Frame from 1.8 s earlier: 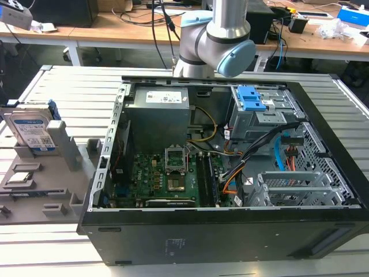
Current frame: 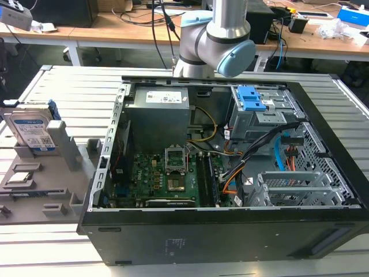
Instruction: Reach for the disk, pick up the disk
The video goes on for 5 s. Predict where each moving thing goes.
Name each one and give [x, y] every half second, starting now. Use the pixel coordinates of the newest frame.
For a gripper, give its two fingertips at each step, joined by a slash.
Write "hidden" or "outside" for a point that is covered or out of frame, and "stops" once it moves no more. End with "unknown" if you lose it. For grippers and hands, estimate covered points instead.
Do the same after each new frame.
robot gripper: [4, 95]/[0, 106] [6, 94]/[0, 105] [8, 92]/[0, 104] [11, 91]/[0, 104] [12, 90]/[0, 103] [14, 90]/[1, 103] [15, 90]/[2, 104] [16, 91]/[3, 105] [17, 92]/[5, 106] [18, 93]/[7, 108] [19, 95]/[9, 110]

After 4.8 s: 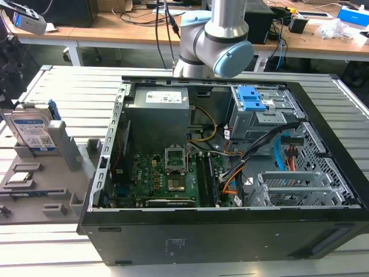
robot gripper: [18, 94]/[8, 109] [20, 96]/[9, 112] [20, 100]/[10, 116] [22, 104]/[12, 120] [23, 107]/[14, 123] [24, 109]/[15, 126] [25, 111]/[16, 127] [25, 112]/[17, 126] stops

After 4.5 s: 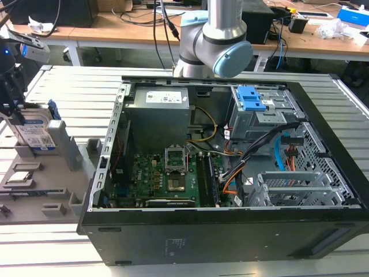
hard disk drive: [33, 128] [33, 128] [33, 128] [33, 128] [33, 125] [31, 123] [30, 120] [29, 118] [27, 115] [26, 113] [25, 111]
robot gripper: [23, 115]/[19, 125] [23, 115]/[19, 125] [23, 115]/[19, 125] [23, 115]/[19, 125] [22, 113]/[18, 123] [20, 110]/[16, 120] [18, 106]/[14, 116] [17, 103]/[12, 113] [15, 101]/[10, 111] [14, 98]/[9, 108] [12, 95]/[7, 106]

